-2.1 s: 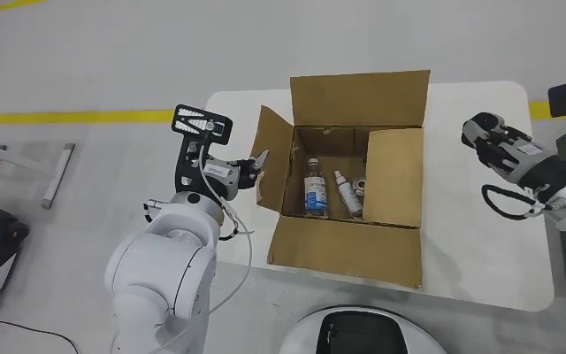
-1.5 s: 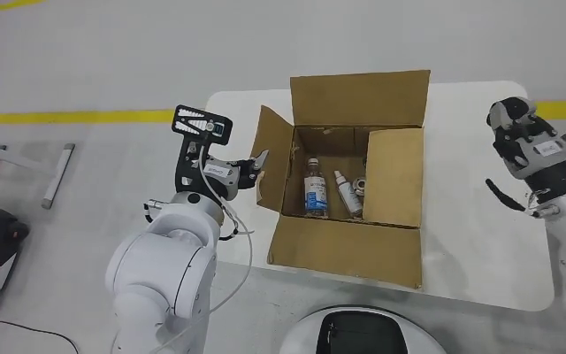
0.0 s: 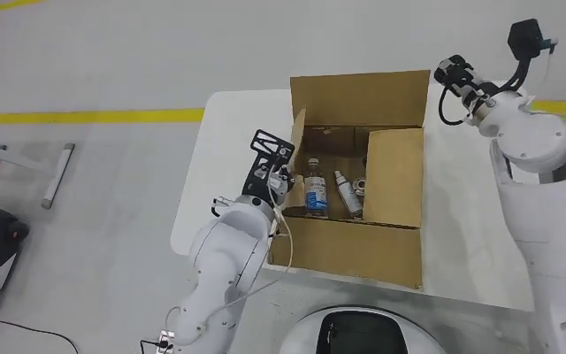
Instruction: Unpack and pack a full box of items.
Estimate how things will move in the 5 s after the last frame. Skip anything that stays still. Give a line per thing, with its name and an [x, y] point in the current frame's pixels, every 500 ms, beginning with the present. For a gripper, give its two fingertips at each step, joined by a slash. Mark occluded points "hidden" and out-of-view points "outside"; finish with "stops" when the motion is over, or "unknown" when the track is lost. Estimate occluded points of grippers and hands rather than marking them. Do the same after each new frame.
brown cardboard box: [353, 181] [353, 185] [353, 189] [351, 193] [348, 195] [346, 195] [347, 191] [349, 182] [350, 177] stops
robot's left gripper: [284, 157]/[284, 157] [316, 176]/[317, 176] [319, 187]/[320, 187] [263, 174]/[310, 213] [202, 190]/[261, 221] [202, 210]/[256, 241] [226, 210]/[273, 248] [232, 195]/[284, 233] [234, 167]/[291, 199] [244, 157]/[299, 187] [245, 159]/[297, 189]
robot's right gripper: [440, 61]/[441, 61] [422, 69]/[422, 70] [413, 79]/[413, 79] [403, 108]/[403, 108] [390, 133]/[390, 133] [387, 138]/[387, 138] [385, 140]/[385, 140] [384, 142]/[384, 142] [417, 103]/[418, 103] [379, 130]/[380, 130] [356, 152]/[356, 152]

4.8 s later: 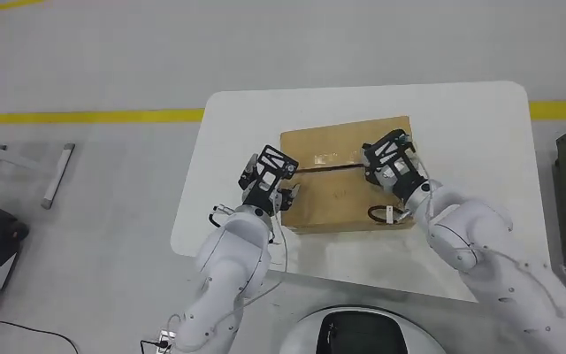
robot's left gripper: [247, 158]/[299, 189] [235, 161]/[288, 188] [205, 172]/[261, 191] [224, 174]/[273, 196] [238, 169]/[288, 189] [227, 158]/[280, 174] [242, 140]/[299, 162] [279, 129]/[333, 163] [306, 132]/[355, 170] [333, 130]/[379, 171] [358, 119]/[403, 165]
robot's right gripper: [361, 149]/[361, 149] [353, 154]/[353, 154] [354, 154]/[355, 154] [355, 154]/[355, 154] [353, 156]/[353, 156] [352, 158]/[353, 158] [363, 146]/[363, 146] [427, 118]/[428, 118] [456, 125]/[457, 125] [487, 129]/[487, 129] [502, 132]/[503, 132]

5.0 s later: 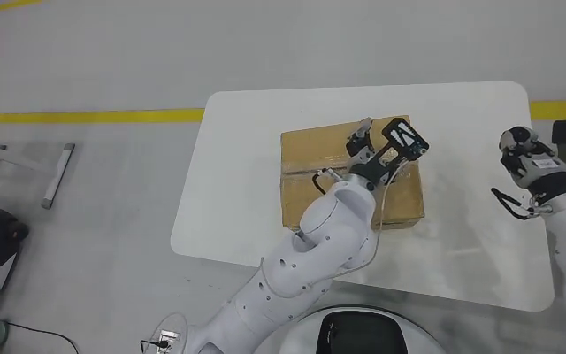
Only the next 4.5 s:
robot's left gripper: [358, 119]/[403, 165] [283, 124]/[345, 155] [172, 166]/[243, 173] [145, 186]/[216, 185] [164, 178]/[233, 183] [175, 174]/[243, 182] [181, 174]/[248, 184] [193, 171]/[260, 183] [208, 162]/[278, 172] [213, 169]/[282, 180]
robot's right gripper: [502, 132]/[503, 132] [466, 128]/[467, 128] [350, 149]/[350, 148] [289, 164]/[290, 163] [305, 163]/[306, 162] [328, 164]/[328, 163] [363, 158]/[364, 158] [416, 144]/[416, 144] [514, 159]/[522, 159] [473, 199]/[554, 191]

